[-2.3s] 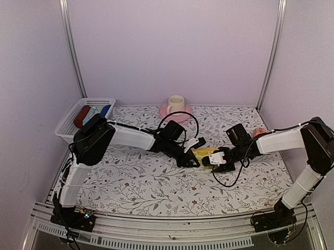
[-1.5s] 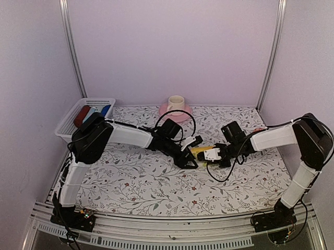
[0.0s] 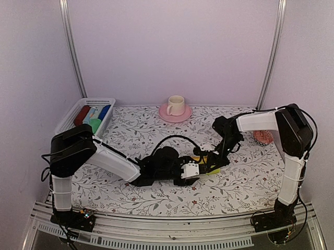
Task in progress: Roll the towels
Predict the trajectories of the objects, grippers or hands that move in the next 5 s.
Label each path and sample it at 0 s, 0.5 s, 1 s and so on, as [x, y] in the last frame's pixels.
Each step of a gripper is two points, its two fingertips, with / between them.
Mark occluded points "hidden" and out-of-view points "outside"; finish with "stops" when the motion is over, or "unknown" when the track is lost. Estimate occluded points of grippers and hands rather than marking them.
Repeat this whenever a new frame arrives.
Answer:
robot's left gripper: [197, 163]/[198, 178] [197, 168]/[198, 177] [198, 174]/[198, 176] [195, 165]/[195, 167] [195, 163]/[195, 165] [195, 163]/[196, 164] [191, 161]/[194, 165] [184, 156]/[189, 169] [197, 166]/[198, 182] [196, 166]/[197, 180] [201, 170]/[201, 173]
robot's right gripper: [207, 172]/[207, 170] [208, 174]/[207, 172] [211, 174]/[209, 168] [219, 175]/[215, 164] [213, 170]/[211, 158] [208, 169]/[207, 162] [206, 165]/[206, 161] [206, 167]/[205, 163] [209, 172]/[208, 169] [209, 172]/[208, 169] [216, 171]/[213, 154]

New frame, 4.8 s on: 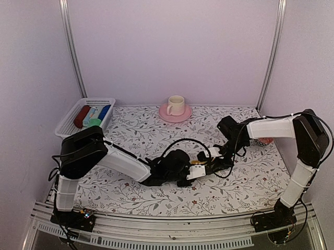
yellow towel: [204, 167] [214, 161] [220, 156] [220, 154] [219, 153] [218, 153] [215, 154] [213, 154] [211, 155] stops
robot's left gripper: [197, 171]/[198, 175] [206, 168]/[208, 171] [214, 164]/[216, 166] [214, 162]/[217, 163] [215, 162]/[218, 162] [216, 161]/[219, 161] [213, 161]/[219, 161] [201, 161]/[211, 161] [195, 161]/[207, 162] [189, 155]/[204, 152] [197, 156]/[211, 153]
robot's right gripper: [211, 173]/[209, 166] [225, 148]/[230, 131] [227, 138]/[236, 130] [227, 146]/[234, 144] [226, 148]/[230, 149] [219, 150]/[222, 151] [217, 151]/[218, 152] [215, 153]/[216, 153] [215, 153]/[216, 154] [214, 153]/[216, 153] [213, 150]/[215, 150]

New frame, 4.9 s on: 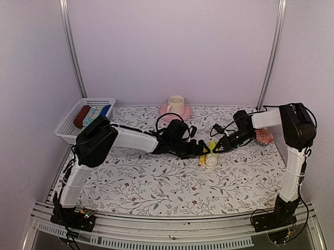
yellow towel: [210, 155] [210, 153] [212, 153] [213, 153] [207, 156] [183, 161] [123, 120] [88, 107] [80, 119] [80, 128] [81, 130]
robot's left gripper: [196, 155]/[209, 152] [203, 157]/[216, 154] [207, 158]/[221, 155] [209, 159]/[217, 157] [209, 161]/[210, 161] [179, 168]/[181, 168] [120, 122]/[122, 123] [83, 108]/[85, 109] [78, 125]/[79, 126] [82, 137]/[83, 137] [78, 136]/[83, 137]
robot's right gripper: [214, 152]/[215, 152] [213, 150]/[215, 150] [213, 149]/[215, 149] [213, 149]/[215, 149] [212, 149]/[216, 148] [216, 142]/[223, 140] [218, 138]/[225, 135] [219, 137]/[225, 133] stops

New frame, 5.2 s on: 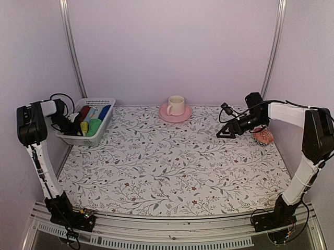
robot's left gripper: [76, 136]/[82, 136] [71, 133]/[81, 133] [71, 124]/[83, 126] [77, 124]/[85, 126] [80, 127]/[88, 129] [83, 128]/[89, 129] [80, 126]/[86, 127] [86, 123]/[91, 124] [83, 126]/[87, 127] [82, 128]/[87, 129] [78, 131]/[85, 133]

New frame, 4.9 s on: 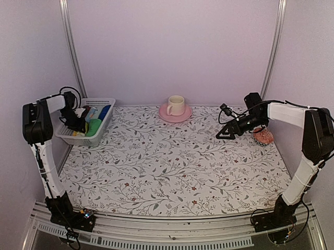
robot's left gripper: [79, 131]/[85, 132] [78, 134]/[85, 135] [83, 134]/[85, 134] [87, 131]/[88, 131] [84, 134]/[87, 133] [82, 131]/[85, 130] [83, 125]/[85, 124] [87, 125]/[89, 125] [75, 128]/[88, 127] [80, 105]/[97, 107] [91, 118]/[109, 123]
robot's right gripper: [217, 137]/[222, 133] [217, 137]/[222, 133] [217, 137]/[222, 133] [217, 137]/[222, 133] [217, 138]/[222, 134] [217, 138]/[222, 134] [217, 138]/[222, 134] [217, 137]/[222, 133] [219, 133]/[227, 127] [231, 119]/[242, 110] [248, 126]/[263, 113]

